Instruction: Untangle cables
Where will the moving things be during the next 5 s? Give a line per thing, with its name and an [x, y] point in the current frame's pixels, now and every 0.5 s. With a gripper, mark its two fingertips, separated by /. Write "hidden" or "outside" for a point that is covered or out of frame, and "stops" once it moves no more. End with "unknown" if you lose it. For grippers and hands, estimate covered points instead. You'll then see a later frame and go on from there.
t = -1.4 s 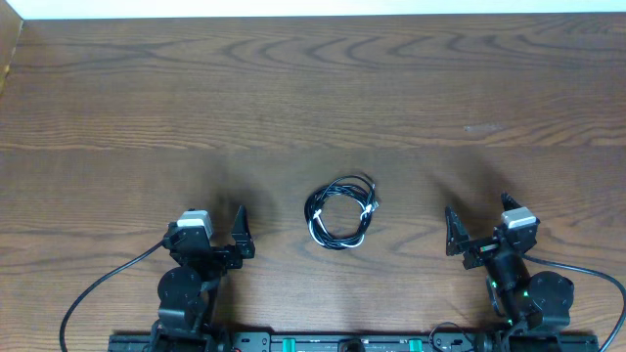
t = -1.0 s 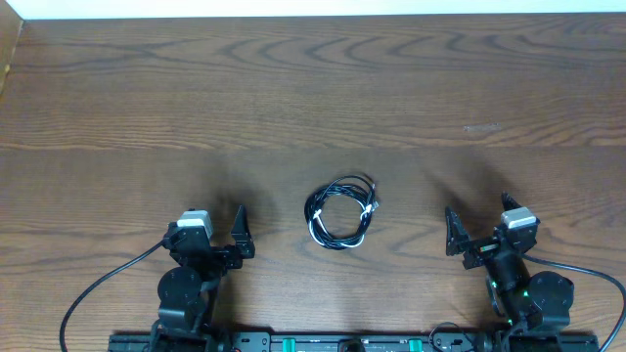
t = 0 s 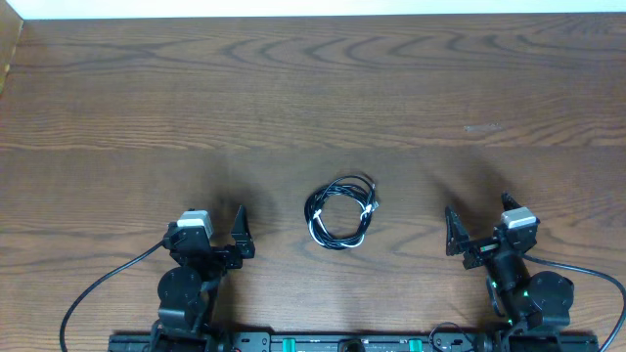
robot's left gripper: [195, 211]/[242, 209] [196, 211]/[243, 210] [211, 196]/[258, 196] [250, 205]/[281, 203] [263, 231]/[287, 232] [283, 203]/[297, 203] [315, 220]/[336, 222] [302, 216]/[326, 217] [306, 216]/[320, 216] [308, 214]/[322, 214] [313, 217]/[316, 217]
robot's right gripper: [448, 208]/[498, 196] [450, 204]/[502, 191] [453, 172]/[505, 160] [396, 176]/[430, 172] [383, 197]/[421, 184] [371, 159]/[419, 139] [376, 164]/[425, 143] [377, 168]/[427, 148] stops

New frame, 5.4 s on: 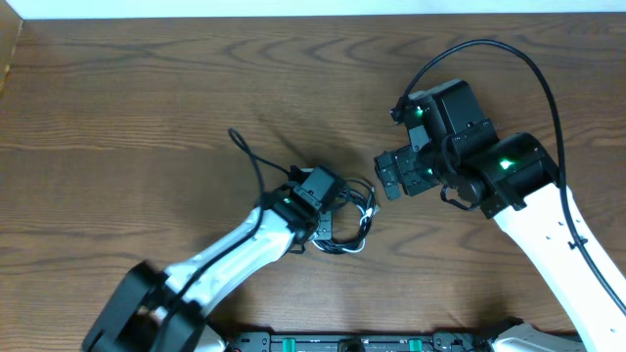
long black cable: [339, 216] [321, 213] [317, 164] [329, 183] [351, 201] [356, 214] [355, 224] [353, 227] [354, 202] [375, 131] [426, 90]
short black cable: [338, 220] [319, 216] [313, 172] [323, 186] [330, 205] [326, 220] [321, 232] [320, 233] [320, 232] [325, 194] [374, 162]
white cable: [339, 227] [330, 217] [324, 185] [323, 193] [331, 200] [328, 206] [323, 212] [321, 211] [320, 206] [324, 179] [364, 158]
robot's left gripper: [310, 222]/[312, 222] [310, 188]/[312, 189] [288, 146]/[291, 146] [275, 137]/[328, 144] [262, 162]/[314, 168] [246, 186]/[297, 189] [245, 193]/[298, 197] [245, 194]/[298, 197] [242, 203]/[294, 206] stops
robot's right gripper: [378, 171]/[428, 150] [375, 175]/[422, 156] [371, 182]/[413, 160] [341, 219]/[370, 181] [360, 197]/[401, 166] [346, 208]/[383, 181] [312, 230]/[337, 197] [324, 209]/[324, 209] [344, 154]/[344, 154] outside outside

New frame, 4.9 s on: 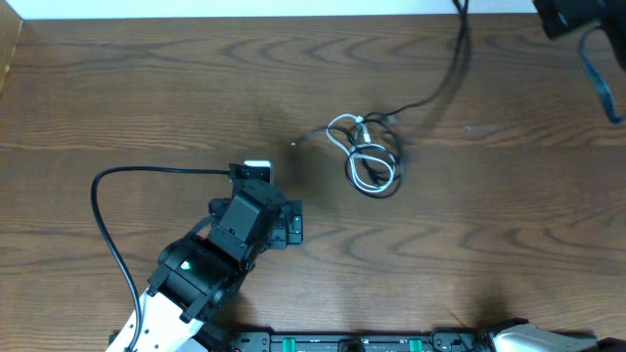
long black cable: [424, 87] [433, 106] [437, 116] [438, 119] [441, 125] [451, 136] [466, 138] [464, 140] [448, 150] [409, 168] [371, 186]
short black cable: [373, 159] [384, 176] [389, 182] [390, 183] [386, 185] [362, 184] [293, 178] [245, 185] [228, 200] stops
white cable: [363, 156] [370, 165] [374, 167] [377, 166] [375, 167] [356, 166] [284, 163] [213, 181] [192, 203] [195, 203] [198, 203]
robot's left gripper: [243, 204]/[296, 206] [283, 189]/[331, 199] [345, 169]/[384, 187] [380, 176]/[405, 191] [380, 177]/[404, 187] [349, 179]/[350, 179] [223, 154]/[225, 153] [144, 175]/[145, 174] [130, 185]/[131, 184] [153, 175]/[154, 174] [182, 168]/[183, 168]
robot's right gripper: outside outside outside outside outside outside outside outside outside [423, 77]/[423, 77] [359, 143]/[359, 143]

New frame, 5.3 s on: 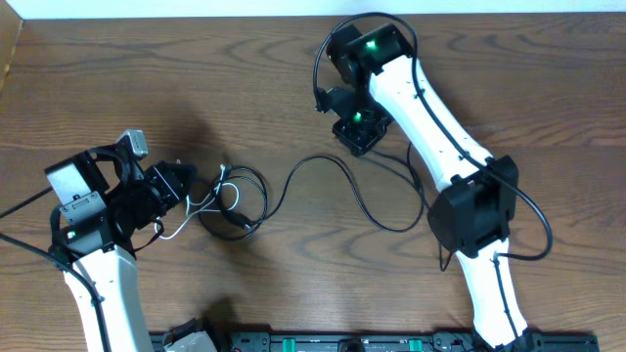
long black cable: [358, 193] [370, 200] [372, 201] [373, 201] [374, 201] [374, 201] [376, 157] [430, 78] [461, 116] [504, 138] [499, 166]
short black cable: [231, 201] [231, 201] [231, 201] [231, 201] [231, 201] [229, 204] [256, 175] [390, 91] stops
white cable: [199, 202] [199, 203] [199, 203] [199, 203] [199, 203] [214, 205] [244, 178] [371, 89] [377, 93] stops
robot's left gripper: [191, 168]/[193, 167] [193, 170]/[194, 169] [194, 172]/[195, 171] [194, 172]/[195, 172] [194, 172]/[195, 172] [191, 175]/[199, 170] [192, 188]/[211, 175] [239, 181]/[262, 179] [260, 183]/[284, 185] [271, 185]/[296, 188] [272, 188]/[296, 191]
robot's right gripper: [357, 155]/[358, 154] [333, 192]/[361, 165] [323, 181]/[346, 148] [317, 192]/[338, 159] [326, 196]/[345, 162] [344, 186]/[344, 186] [318, 85]/[318, 85] outside outside outside outside

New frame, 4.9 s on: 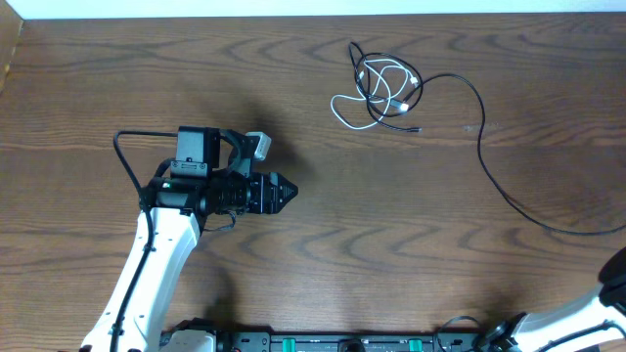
long black cable: [499, 163] [503, 186] [530, 174] [536, 167] [536, 162] [536, 159] [538, 155] [550, 122] [563, 116] [576, 119] [588, 122]
robot's right gripper: outside outside outside outside [494, 123]/[540, 128] [471, 184]/[500, 182] [486, 157]/[486, 157] [514, 133]/[514, 133] outside [575, 135]/[610, 168] [565, 169]/[582, 185]

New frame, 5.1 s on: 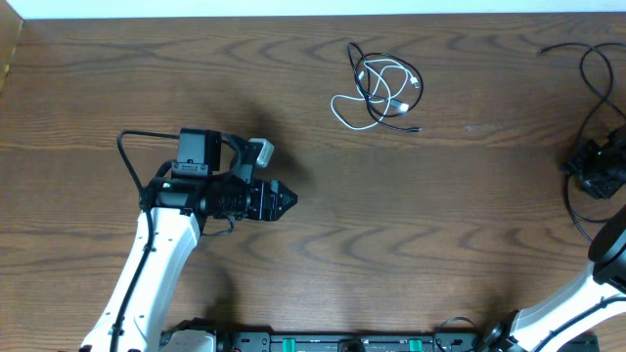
long black cable: [591, 122] [591, 122] [608, 74] [617, 206] [618, 233] stops
robot's left gripper: [271, 194]/[295, 199] [271, 194]/[295, 199] [271, 194]/[295, 199] [271, 197]/[295, 201] [271, 193]/[295, 198] [251, 194]/[279, 194] [248, 204]/[276, 203] [248, 210]/[276, 209] stops
robot's right gripper: [564, 168]/[581, 184] [573, 172]/[573, 172] outside outside outside [435, 110]/[476, 98] [383, 105]/[407, 95] [377, 104]/[400, 100] [374, 97]/[395, 95] [379, 88]/[395, 88] [376, 98]/[376, 98]

